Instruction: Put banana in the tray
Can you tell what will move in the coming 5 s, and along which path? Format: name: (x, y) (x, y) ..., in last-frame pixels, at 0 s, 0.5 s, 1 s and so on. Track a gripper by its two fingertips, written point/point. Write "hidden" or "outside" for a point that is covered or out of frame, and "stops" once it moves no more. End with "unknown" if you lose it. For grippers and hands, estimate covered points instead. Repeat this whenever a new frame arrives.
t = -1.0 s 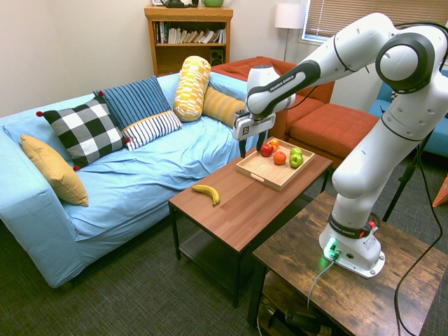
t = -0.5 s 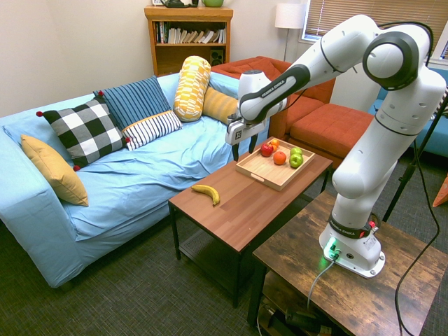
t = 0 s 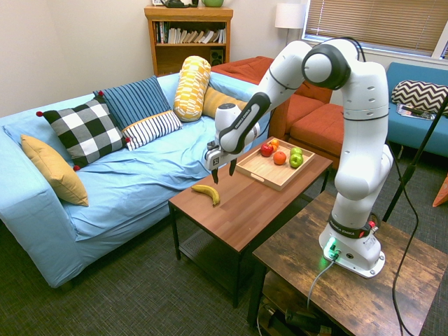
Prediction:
yellow banana: (209, 192) (209, 192) (209, 192) (209, 192) (209, 192) (209, 187) (236, 167) (263, 153) (265, 162) (267, 166) (267, 166)
robot gripper: (216, 184)/(231, 176) (210, 196)/(224, 188) (205, 197)/(220, 189) (203, 198)/(217, 190) (205, 197)/(214, 191) (208, 190)/(214, 185) (235, 170)/(241, 166) (262, 157)/(268, 153) (265, 164)/(270, 161) (266, 168)/(273, 165) (265, 166)/(274, 162)

